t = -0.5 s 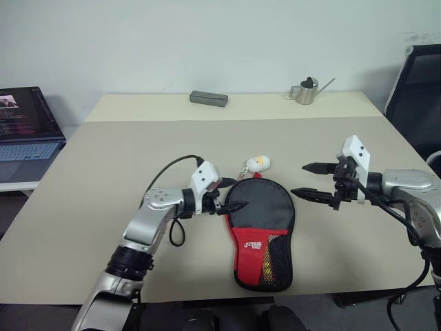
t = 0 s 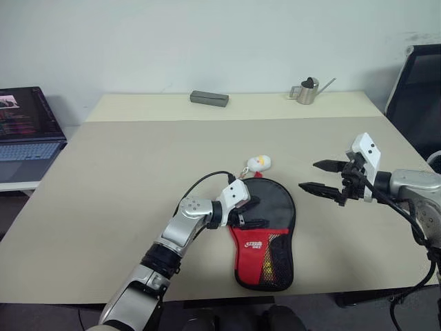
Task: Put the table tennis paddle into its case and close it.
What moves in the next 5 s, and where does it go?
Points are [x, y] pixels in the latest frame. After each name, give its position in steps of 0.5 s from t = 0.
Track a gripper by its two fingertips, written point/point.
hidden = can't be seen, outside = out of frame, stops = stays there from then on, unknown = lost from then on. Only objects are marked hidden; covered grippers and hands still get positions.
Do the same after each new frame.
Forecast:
white plush zipper charm: [258, 164] [258, 165] [258, 165] [258, 166] [258, 166] [257, 166] [269, 159] [282, 163] [296, 167] [305, 181] [314, 203]
right gripper: [312, 164]/[298, 185] [291, 161]/[279, 177] [270, 159]/[261, 169] [257, 158]/[250, 165] [256, 160]/[251, 169] [256, 162]/[253, 171] [269, 156]/[268, 165] [283, 161]/[283, 170] [298, 163]/[295, 169] [308, 176]/[305, 182] [318, 198]/[314, 204]

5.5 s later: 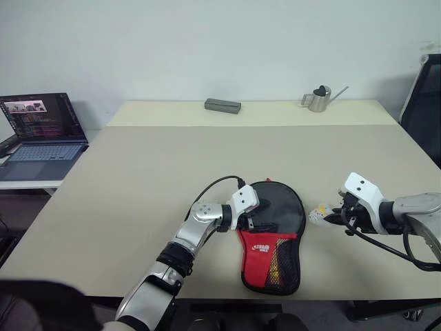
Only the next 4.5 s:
white plush zipper charm: [322, 216] [327, 255] [338, 280] [342, 310] [339, 329] [327, 328] [309, 325] [302, 324] [299, 322] [297, 318]
red and black paddle case: [271, 237] [274, 238] [281, 241] [286, 244] [289, 245] [290, 245] [290, 246] [290, 246] [286, 243] [276, 238]
left gripper: [270, 203]/[279, 226] [274, 204]/[283, 228] [282, 207]/[290, 232] [287, 209]/[295, 235] [290, 210]/[298, 236] [291, 210]/[299, 236] [292, 210]/[300, 237] [292, 210]/[299, 236] [285, 207]/[295, 232] [259, 195]/[268, 217]
right gripper: [327, 211]/[323, 219] [332, 248]/[328, 258] [345, 277]/[340, 288] [351, 309]/[346, 319] [347, 327]/[343, 330] [334, 325]/[331, 330] [314, 319]/[311, 330] [328, 256]/[328, 271] [320, 201]/[316, 212] [308, 186]/[303, 195]

